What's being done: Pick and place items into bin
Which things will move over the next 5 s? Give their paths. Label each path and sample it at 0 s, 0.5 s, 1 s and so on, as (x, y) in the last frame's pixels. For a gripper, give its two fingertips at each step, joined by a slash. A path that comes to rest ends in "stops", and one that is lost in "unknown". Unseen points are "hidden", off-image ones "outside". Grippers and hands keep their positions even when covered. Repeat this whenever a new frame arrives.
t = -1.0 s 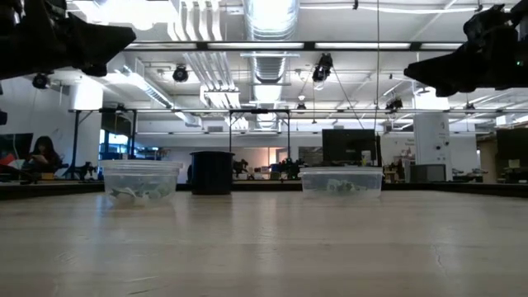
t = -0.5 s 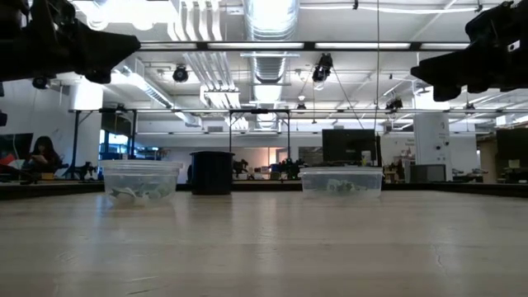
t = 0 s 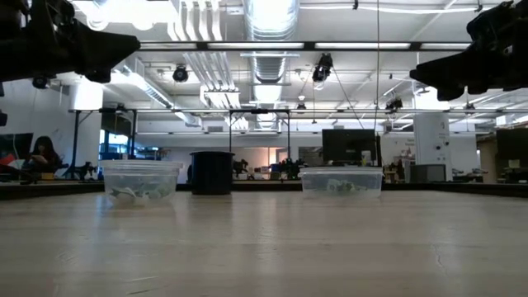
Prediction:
robot's left gripper: (138, 51)/(136, 50) (132, 55)/(128, 52) (129, 70)/(125, 69) stops

